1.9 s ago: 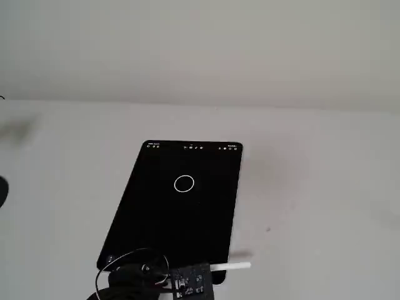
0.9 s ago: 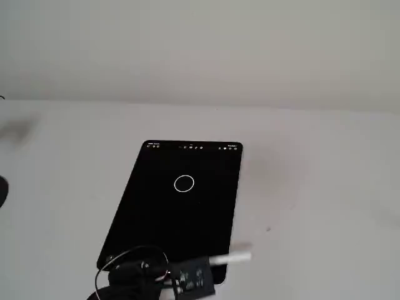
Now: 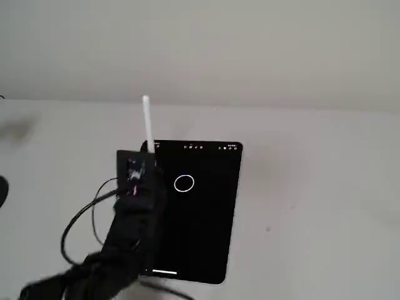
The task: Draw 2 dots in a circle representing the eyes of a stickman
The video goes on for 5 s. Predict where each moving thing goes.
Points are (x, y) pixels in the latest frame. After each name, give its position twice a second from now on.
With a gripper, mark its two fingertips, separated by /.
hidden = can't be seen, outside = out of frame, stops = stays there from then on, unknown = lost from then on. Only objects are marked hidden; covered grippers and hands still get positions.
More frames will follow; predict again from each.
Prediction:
white stylus pen: (151, 141) (162, 138) (168, 140) (170, 142) (172, 141) (171, 141) (182, 133) (184, 133) (184, 137) (184, 138) (184, 141)
black robot gripper: (159, 170)/(151, 171) (171, 163)/(164, 166) (178, 165)/(170, 167) (180, 167)/(172, 170) (182, 167)/(174, 168) (182, 166)/(174, 168) (188, 159)/(179, 159) (190, 160)/(182, 160) (191, 163)/(183, 164) (191, 165)/(183, 166) (191, 167)/(182, 169)

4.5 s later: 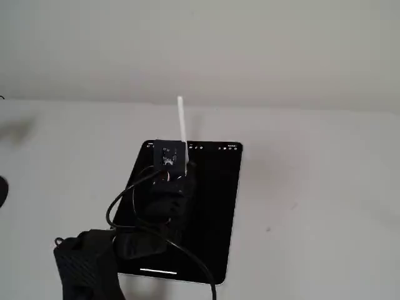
white stylus pen: (184, 138) (184, 141) (182, 141) (193, 141) (204, 142) (201, 166) (188, 215) (194, 251) (198, 273) stops
black robot gripper: (191, 165)/(183, 166) (191, 167)/(182, 169) (190, 167)/(181, 169) (182, 158)/(177, 162) (174, 149)/(173, 156) (156, 166)/(157, 175) (139, 213)/(140, 223) (146, 248)/(147, 257) (151, 268)/(151, 277) stops

